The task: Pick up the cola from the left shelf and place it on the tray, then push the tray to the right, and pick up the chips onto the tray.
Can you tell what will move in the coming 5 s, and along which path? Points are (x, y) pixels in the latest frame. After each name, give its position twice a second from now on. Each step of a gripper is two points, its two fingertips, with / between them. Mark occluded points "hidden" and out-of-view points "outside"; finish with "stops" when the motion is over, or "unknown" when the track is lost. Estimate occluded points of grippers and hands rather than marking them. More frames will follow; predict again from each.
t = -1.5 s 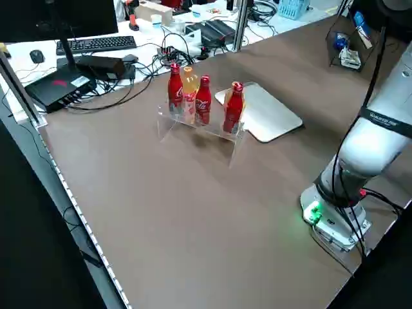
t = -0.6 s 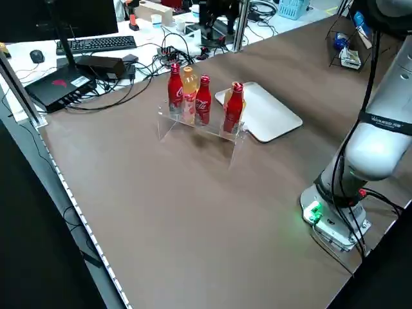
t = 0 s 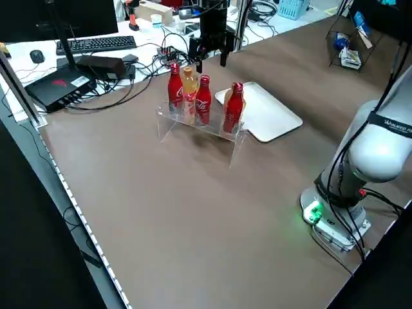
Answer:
red cola bottle: (203, 101) (203, 101) (203, 101) (203, 101) (202, 101) (201, 100) (200, 98) (200, 66) (207, 55) (216, 49) (237, 58)
left gripper: (199, 73)/(223, 66) (198, 81)/(219, 75) (197, 89)/(214, 84) (197, 89)/(212, 85) (197, 88)/(211, 85) (198, 86)/(210, 83) (198, 83)/(209, 81) (200, 44)/(211, 44) (207, 32)/(218, 32) (216, 27)/(227, 27) (236, 38)/(245, 38)

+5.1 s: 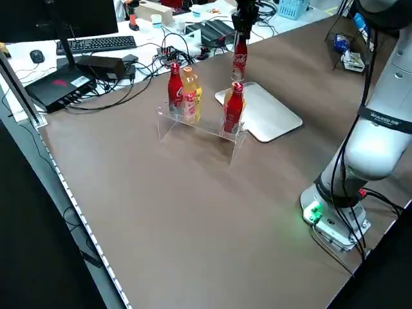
red cola bottle: (239, 59) (248, 72) (255, 84) (256, 87) (258, 89) (258, 91) (258, 91) (258, 90) (259, 88) (268, 83) (288, 75)
white tray: (259, 111) (259, 111) (259, 111) (259, 111) (259, 111) (259, 111) (259, 111) (259, 111) (260, 108) (269, 103) (287, 94)
left gripper: (238, 39)/(247, 39) (247, 54)/(255, 54) (253, 68)/(261, 68) (244, 75)/(254, 72) (235, 81)/(248, 75) (230, 89)/(243, 82) (229, 99)/(240, 93) (231, 106)/(239, 100) (237, 105)/(243, 100) (249, 103)/(254, 98) (269, 98)/(273, 93)

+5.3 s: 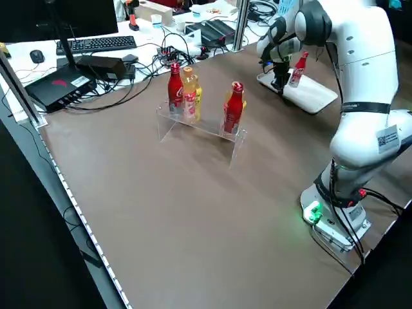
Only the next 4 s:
red cola bottle: (298, 70) (305, 69) stops
white tray: (297, 89) (304, 87) stops
teal chips packet: hidden (328, 50) (323, 58) (319, 65) (317, 71) (316, 74) stops
left gripper: (280, 95)/(283, 91) (285, 93)/(288, 88) (268, 74)/(277, 67) (252, 50)/(265, 44) (239, 28)/(254, 26) outside outside outside outside
right gripper: outside (321, 50)/(326, 46) (315, 58)/(321, 54) (312, 64)/(318, 60) (310, 67)/(316, 63) (311, 60)/(317, 56) (311, 53)/(317, 50) outside outside

